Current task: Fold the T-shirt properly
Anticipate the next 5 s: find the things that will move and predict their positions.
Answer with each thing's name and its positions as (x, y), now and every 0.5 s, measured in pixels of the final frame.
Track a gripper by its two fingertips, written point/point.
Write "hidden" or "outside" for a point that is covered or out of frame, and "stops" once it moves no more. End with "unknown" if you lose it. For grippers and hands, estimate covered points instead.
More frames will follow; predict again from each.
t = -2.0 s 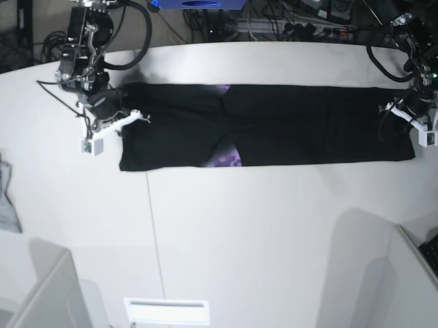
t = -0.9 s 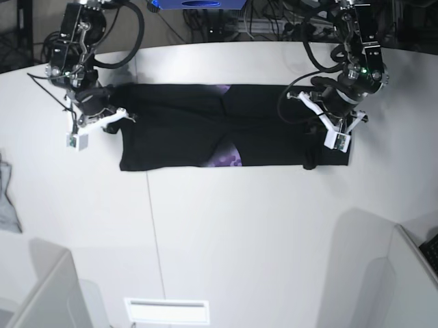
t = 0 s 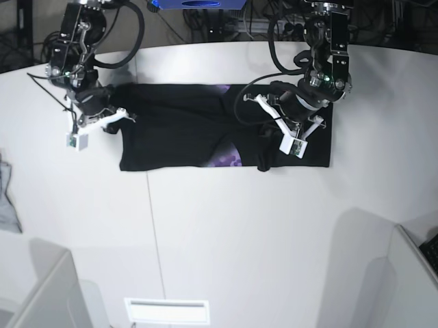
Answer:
black T-shirt with sun print: (225, 126) (225, 126) (225, 126) (225, 126) (224, 126) (224, 126) (224, 126) (224, 127) (221, 128) (223, 130) (234, 131)
robot's left gripper: (261, 135)/(258, 135) (260, 138)/(258, 137) (261, 138)/(255, 136) (240, 133)/(216, 123) (324, 130)/(324, 130) (374, 116)/(373, 116) (361, 117)/(361, 117) (352, 126)/(352, 126) (323, 132)/(323, 132) (301, 136)/(301, 136) (297, 138)/(297, 138)
robot's right gripper: (113, 136)/(113, 136) (113, 136)/(113, 136) (113, 136)/(113, 136) (113, 136)/(113, 136) (127, 145)/(107, 136) (127, 146)/(111, 134) (140, 140)/(124, 131) (132, 133)/(129, 132) (128, 140)/(126, 140) (155, 151)/(153, 151) (201, 152)/(199, 152)

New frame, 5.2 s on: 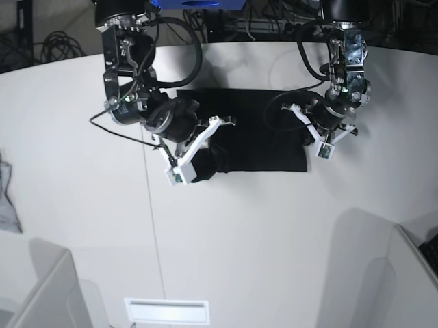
black T-shirt with sun print: (242, 131) (242, 133) (230, 131) (230, 130) (231, 130) (231, 130) (233, 129) (237, 129) stops
robot's left gripper: (297, 138)/(297, 137) (290, 138)/(290, 138) (267, 138)/(267, 138) (280, 131)/(280, 131) (335, 105)/(335, 105) (353, 109)/(353, 109) (379, 99)/(379, 99) (378, 98)/(378, 98) (361, 104)/(361, 104) (328, 125)/(315, 121) (300, 156)/(270, 148)
robot's right gripper: (224, 155)/(222, 155) (251, 158)/(249, 158) (251, 158)/(249, 159) (265, 149)/(263, 149) (262, 153)/(260, 153) (262, 152)/(260, 152) (270, 148)/(254, 149) (310, 124)/(294, 131) (243, 162)/(243, 162) (167, 155)/(167, 155) (153, 151)/(153, 151)

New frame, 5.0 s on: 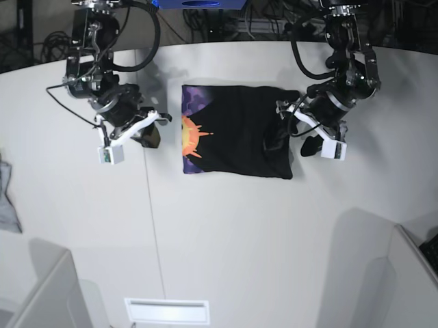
black T-shirt with sun print: (238, 131) (236, 128) (234, 126) (229, 116) (224, 105) (224, 103) (230, 114) (225, 124) (220, 128) (220, 129) (222, 137)
robot's left gripper: (300, 156)/(270, 148) (275, 145)/(247, 143) (260, 135)/(255, 135) (267, 132)/(262, 130) (236, 128)/(232, 123) (228, 133)/(226, 128) (229, 135)/(230, 129) (210, 148)/(210, 142) (210, 148)/(210, 142) (212, 174)/(211, 144) (222, 212)/(214, 179)
robot's right gripper: (153, 151)/(153, 151) (148, 150)/(148, 150) (120, 151)/(120, 151) (73, 125)/(73, 125) (43, 109)/(43, 109) (46, 90)/(46, 90) (52, 87)/(52, 87) stops

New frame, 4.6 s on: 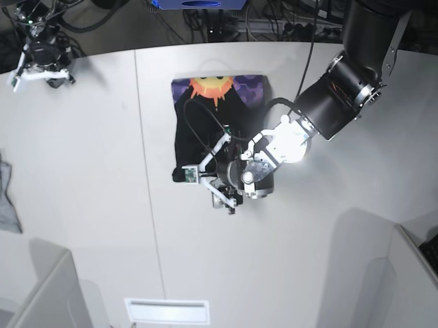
black T-shirt with sun print: (221, 130) (222, 139) (224, 141) (224, 141) (222, 141) (220, 142) stops
robot's left gripper: (214, 180)/(212, 147) (215, 212)/(207, 179) (252, 217)/(252, 217) (295, 159)/(295, 159) (276, 159)/(276, 159) (260, 166)/(260, 166) (287, 181)/(287, 181) (304, 122)/(304, 122) (308, 52)/(308, 52) outside outside
robot's right gripper: (53, 89)/(53, 89) (53, 89)/(53, 89) (47, 90)/(47, 90) (47, 91)/(47, 91) (54, 94)/(54, 94) (56, 92)/(56, 92) (51, 92)/(51, 92) (71, 88)/(70, 88) (95, 44)/(95, 44) outside outside

